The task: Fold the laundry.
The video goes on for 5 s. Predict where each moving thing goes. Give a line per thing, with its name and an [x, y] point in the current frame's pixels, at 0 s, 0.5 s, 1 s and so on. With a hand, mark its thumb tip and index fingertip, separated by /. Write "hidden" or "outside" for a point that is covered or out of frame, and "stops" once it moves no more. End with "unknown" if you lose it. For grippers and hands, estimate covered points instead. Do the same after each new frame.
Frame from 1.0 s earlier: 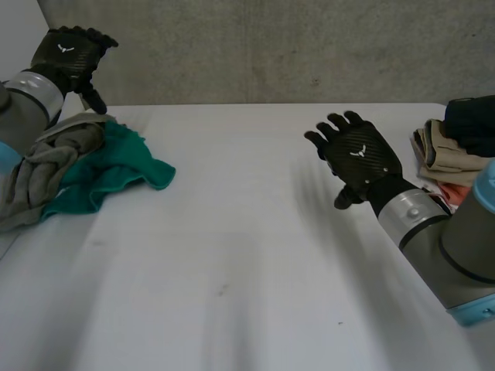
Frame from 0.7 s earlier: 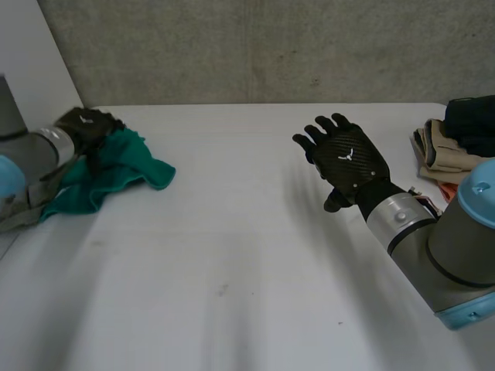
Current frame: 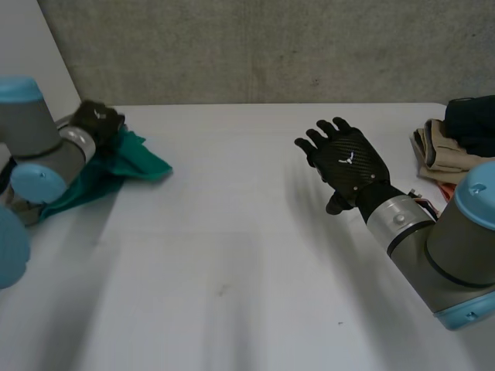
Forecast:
green towel: [104, 171] [238, 120] [272, 236] [266, 218] [275, 197] [269, 191] [244, 196] [236, 192] [240, 192] [278, 135] [247, 48]
left robot hand: [111, 152]/[123, 134] [184, 71]/[194, 29] [247, 226]/[271, 175] [203, 237]/[222, 179] [204, 209]/[216, 170] [205, 199]/[214, 172] [186, 219]/[196, 185] [152, 229]/[164, 204] [181, 221]/[188, 205] [114, 65]/[125, 43] outside
right robot hand: [329, 211]/[297, 141] [364, 172]/[341, 97] [360, 214]/[333, 151] [322, 157]/[304, 126] [330, 119]/[316, 98] [341, 154]/[325, 129] [334, 230]/[315, 201] [337, 217]/[324, 196] [347, 206]/[335, 185] [415, 96]/[398, 70] outside

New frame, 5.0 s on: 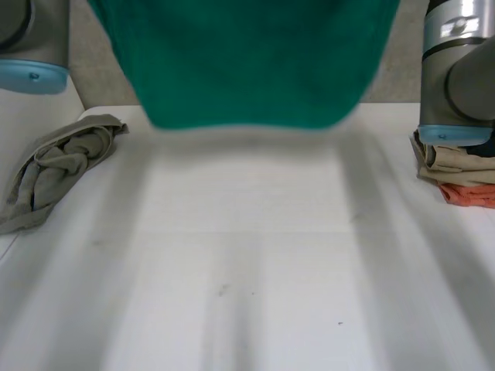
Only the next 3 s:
green towel: [247, 48] [244, 134] [247, 173] [251, 180] [255, 179] [259, 167] [247, 178]
left robot hand: outside [144, 154]/[152, 135] [137, 211]/[149, 189] [122, 204]/[136, 183] [114, 186]/[126, 166] [98, 146]/[109, 129] [96, 97]/[104, 76]
right robot hand: outside [364, 164]/[349, 142] [361, 213]/[346, 185] [368, 216]/[355, 177] [385, 227]/[373, 194] [418, 169]/[407, 149] [428, 121]/[411, 97]

